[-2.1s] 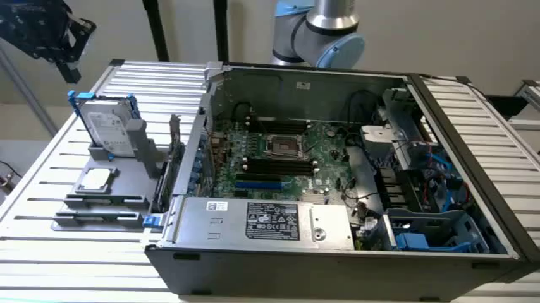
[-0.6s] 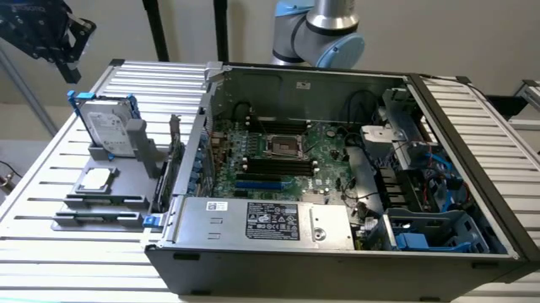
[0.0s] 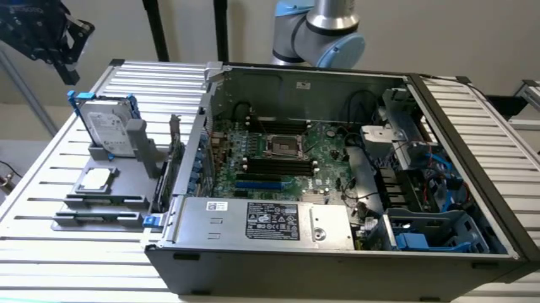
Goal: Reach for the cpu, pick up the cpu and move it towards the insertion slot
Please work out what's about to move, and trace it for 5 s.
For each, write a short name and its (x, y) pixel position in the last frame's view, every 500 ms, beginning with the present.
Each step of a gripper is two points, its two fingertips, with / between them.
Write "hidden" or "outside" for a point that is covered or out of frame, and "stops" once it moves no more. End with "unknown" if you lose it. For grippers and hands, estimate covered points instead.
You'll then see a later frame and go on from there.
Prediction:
gripper: (74, 81)/(73, 81) (67, 88)/(67, 88) (55, 93)/(55, 93) (52, 96)/(51, 96) (51, 97)/(50, 97) (58, 97)/(43, 96) (64, 97)/(36, 95) (69, 96)/(29, 94) (73, 99)/(29, 97) (76, 104)/(32, 102) (77, 109)/(35, 107)

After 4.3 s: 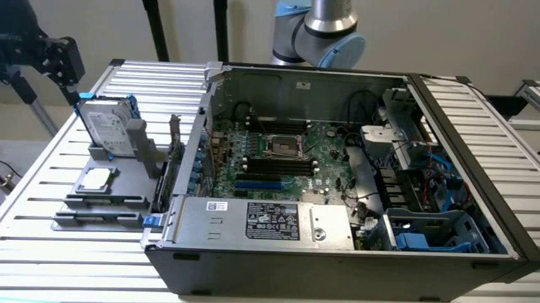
gripper: (75, 102)/(31, 100) (77, 107)/(34, 105) (78, 112)/(35, 110) (78, 118)/(36, 116) (79, 125)/(37, 123) (79, 133)/(37, 132) (81, 140)/(40, 138) (88, 144)/(47, 143) (94, 148)/(54, 147) (97, 152)/(58, 151) (99, 155)/(60, 155)

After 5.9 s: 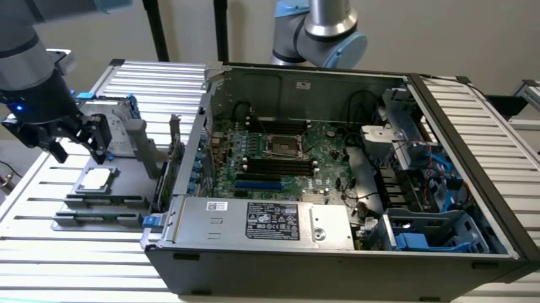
gripper: (102, 161)/(65, 161) (104, 164)/(68, 163) (106, 166)/(70, 166) (108, 168)/(73, 168) (109, 170)/(75, 170) (109, 172)/(75, 172) (111, 175)/(77, 174) stops

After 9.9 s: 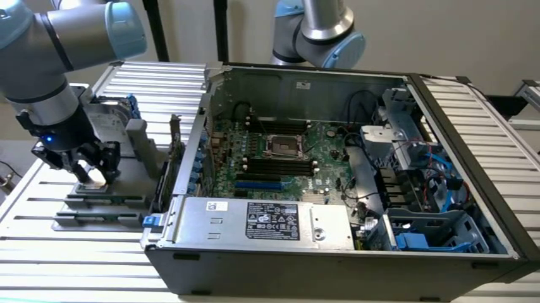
silver square CPU: (96, 178) (96, 178) (95, 177) (91, 172) (88, 167) (84, 163) (85, 155) (86, 146) (87, 137) (89, 128) (95, 118)
gripper: (111, 179)/(84, 179) (109, 179)/(85, 179) (109, 179)/(85, 179) (108, 177)/(83, 177) (104, 172)/(79, 172) (100, 165)/(73, 165) (97, 158)/(70, 157) (98, 150)/(69, 149) (101, 141)/(71, 140) (108, 132)/(77, 131) (116, 123)/(85, 121)

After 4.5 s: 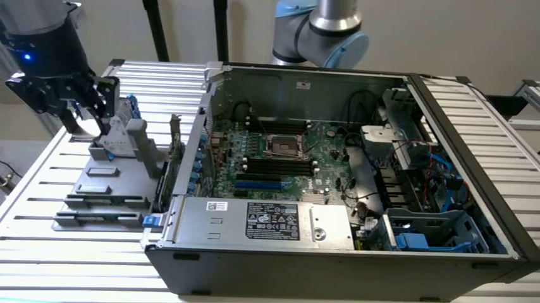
silver square CPU: (89, 128) (95, 118) (104, 108) (114, 98) (125, 90) (139, 85) (154, 83) (170, 81) (185, 79) (202, 78) (219, 78)
gripper: (108, 132)/(77, 131) (116, 123)/(85, 121) (127, 113)/(94, 111) (138, 102)/(104, 100) (151, 94)/(117, 92) (165, 89)/(130, 86) (180, 85)/(145, 82) (195, 84)/(161, 81) (212, 84)/(178, 81) (228, 85)/(195, 82) (244, 85)/(212, 82)

